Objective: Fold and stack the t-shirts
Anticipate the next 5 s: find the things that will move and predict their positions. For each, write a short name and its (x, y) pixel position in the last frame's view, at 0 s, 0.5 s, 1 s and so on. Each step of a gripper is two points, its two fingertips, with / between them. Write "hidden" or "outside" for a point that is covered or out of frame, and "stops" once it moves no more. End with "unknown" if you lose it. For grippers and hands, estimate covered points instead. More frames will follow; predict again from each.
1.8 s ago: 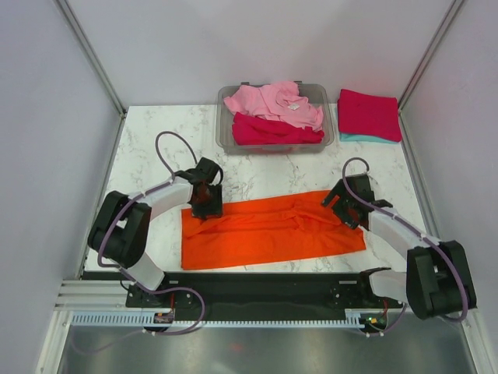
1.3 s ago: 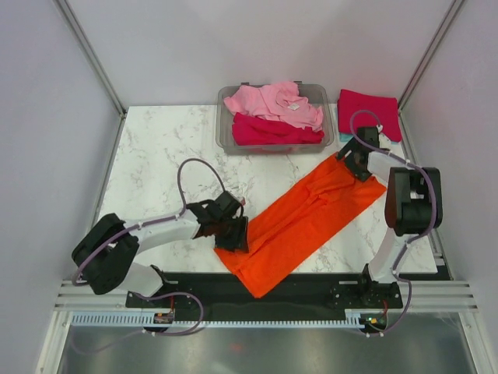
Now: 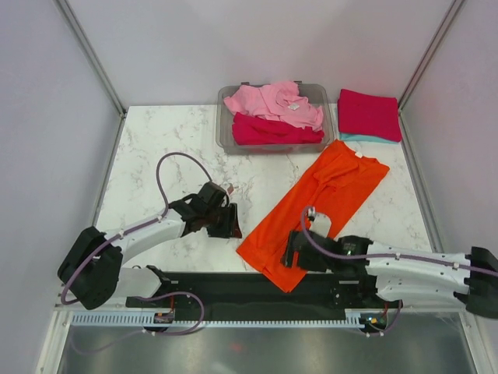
orange t-shirt: (314, 213) (314, 213) (314, 213) (314, 213) (314, 213) (312, 216) (308, 221) (307, 223) (307, 223) (307, 223) (312, 216)
robot's left gripper: (230, 236)/(241, 236) (228, 238)/(238, 239) (229, 239)/(238, 240) (230, 240)/(239, 240) (231, 244)/(240, 245) (231, 246)/(239, 246) (233, 249)/(241, 249) (221, 246)/(232, 246) (222, 252)/(232, 253) (229, 255)/(229, 255) (242, 229)/(242, 229)
robot's right gripper: (281, 259)/(304, 263) (275, 285)/(297, 288) (286, 282)/(304, 285) (288, 282)/(302, 284) (290, 284)/(301, 284) (289, 284)/(296, 285) (276, 292)/(276, 292) (278, 294)/(278, 294) (280, 295)/(280, 295) (283, 295)/(283, 295) (283, 279)/(283, 279)

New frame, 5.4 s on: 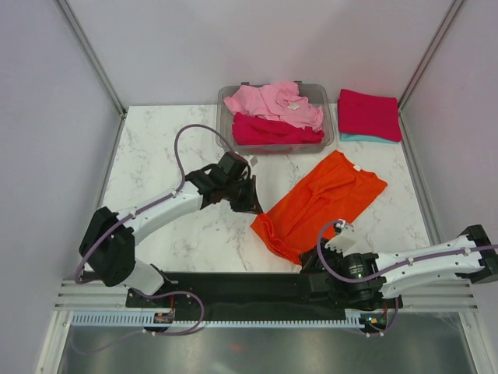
orange t-shirt: (319, 206) (323, 204) (325, 203) (328, 203) (328, 203) (328, 203) (328, 203) (328, 203) (328, 203) (328, 203) (309, 206)
robot's left gripper: (261, 212)/(261, 212) (280, 197)/(280, 197) (292, 186)/(292, 186) (299, 181)/(299, 181) (300, 180)/(308, 180) (282, 160)/(297, 163) (258, 209)/(271, 212) (266, 207)/(277, 209) (265, 215)/(275, 216) (272, 215)/(272, 215) (259, 214)/(259, 214)
robot's right gripper: (302, 255)/(302, 255) (322, 236)/(322, 236) (334, 226)/(334, 226) (338, 217)/(338, 217) (339, 217)/(349, 222) (335, 199)/(359, 214) (307, 251)/(330, 260) (314, 250)/(324, 255) (318, 252)/(321, 254) (320, 253)/(320, 253) (305, 259)/(305, 259)

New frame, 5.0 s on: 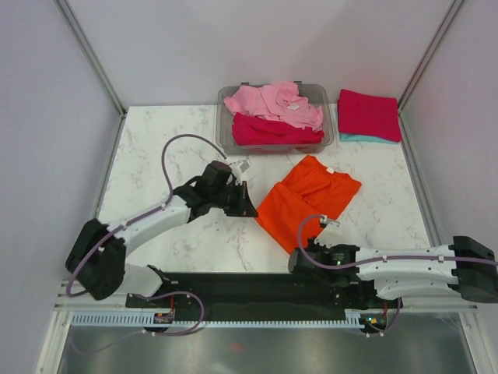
orange t-shirt: (307, 206) (263, 225) (262, 214) (264, 200) (264, 190) (264, 182) stops
robot's left gripper: (257, 214)/(257, 214) (228, 254)/(228, 254) (230, 236)/(230, 236) (229, 197)/(229, 197) (230, 178)/(230, 178) (232, 166)/(232, 166) (227, 148)/(235, 144) (227, 152)/(234, 150) (250, 183)/(252, 183) (243, 190)/(246, 189) (224, 161)/(234, 160)
robot's right gripper: (303, 259)/(303, 259) (294, 278)/(294, 278) (294, 241)/(294, 241) (302, 199)/(302, 199) (299, 179)/(299, 179) (298, 167)/(298, 167) (287, 144)/(304, 146) (287, 158)/(289, 158) (263, 196)/(263, 196) (261, 197)/(266, 198) (267, 179)/(282, 180)

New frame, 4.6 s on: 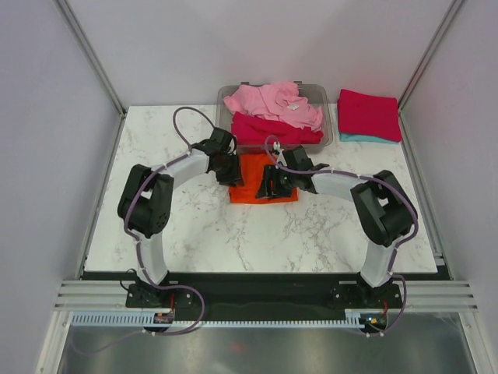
orange t-shirt: (264, 178) (264, 178) (264, 178) (263, 180) (256, 191) (290, 199) (337, 167) (349, 130) (349, 108) (360, 102) (365, 110)
clear plastic bin: (274, 118) (274, 118) (272, 117) (265, 115) (254, 118) stops
robot's left gripper: (236, 185)/(243, 184) (225, 171)/(235, 170) (206, 195)/(216, 196) (195, 207)/(206, 208) (194, 205)/(204, 206) (186, 203)/(197, 205) (187, 204)/(197, 206) (189, 204)/(199, 205) stops
robot's right gripper: (258, 196)/(269, 196) (276, 182)/(294, 183) (291, 164)/(308, 170) (280, 156)/(289, 161) (274, 169)/(274, 169) (307, 176)/(307, 176) (353, 145)/(353, 145) (358, 104)/(358, 104) (359, 81)/(359, 81) (373, 74)/(373, 74) (385, 80)/(385, 80)

